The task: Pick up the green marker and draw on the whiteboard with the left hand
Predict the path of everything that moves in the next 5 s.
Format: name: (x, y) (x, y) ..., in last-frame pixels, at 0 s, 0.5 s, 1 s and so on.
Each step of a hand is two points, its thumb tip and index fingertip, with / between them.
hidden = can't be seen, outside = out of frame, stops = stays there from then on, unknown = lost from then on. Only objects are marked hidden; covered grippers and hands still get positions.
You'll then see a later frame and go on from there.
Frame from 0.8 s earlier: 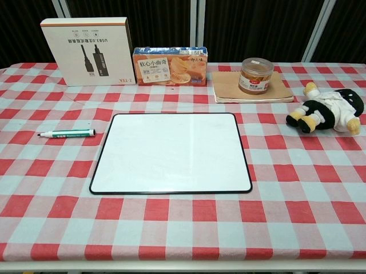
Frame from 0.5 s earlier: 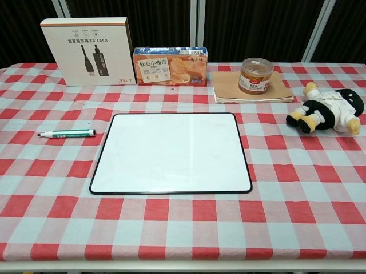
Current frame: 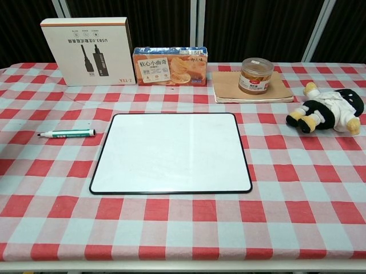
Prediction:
green and white marker: (67, 134) (67, 134) (67, 134) (67, 134) (69, 133) (96, 123) (140, 113) (161, 114) (167, 125) (175, 138) (159, 123)
left robot hand: outside outside (71, 138)/(82, 122) (77, 139)/(84, 127) (81, 136)/(85, 126) (108, 122)/(111, 113) (148, 110)/(148, 101) (169, 111)/(168, 103) (176, 123)/(176, 114) (184, 135)/(184, 127) (169, 121)/(170, 113)

